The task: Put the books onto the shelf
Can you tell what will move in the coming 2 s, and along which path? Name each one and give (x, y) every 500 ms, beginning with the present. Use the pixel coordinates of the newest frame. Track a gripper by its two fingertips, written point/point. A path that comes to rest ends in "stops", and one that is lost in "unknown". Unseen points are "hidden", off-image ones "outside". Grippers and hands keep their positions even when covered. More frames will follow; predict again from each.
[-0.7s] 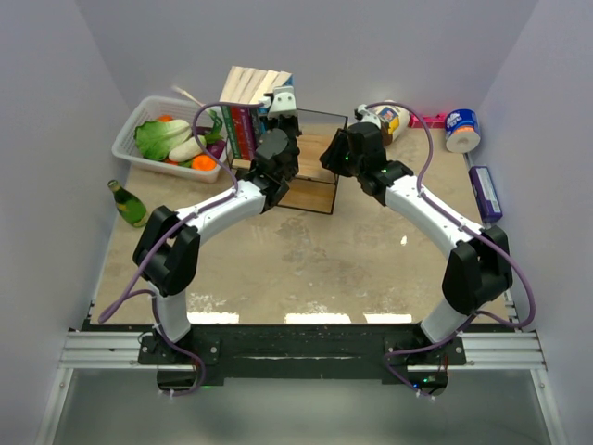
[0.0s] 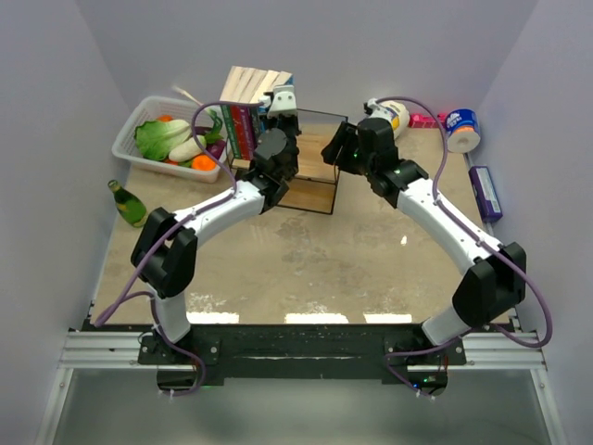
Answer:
robot's left gripper: (278, 99)/(280, 99) (280, 97)/(284, 97) (282, 103)/(287, 103) (262, 104)/(270, 104) (176, 163)/(217, 150)
robot's right gripper: (324, 152)/(341, 157) (338, 144)/(356, 150) (341, 147)/(360, 153) (343, 147)/(361, 152) (352, 168)/(371, 172)

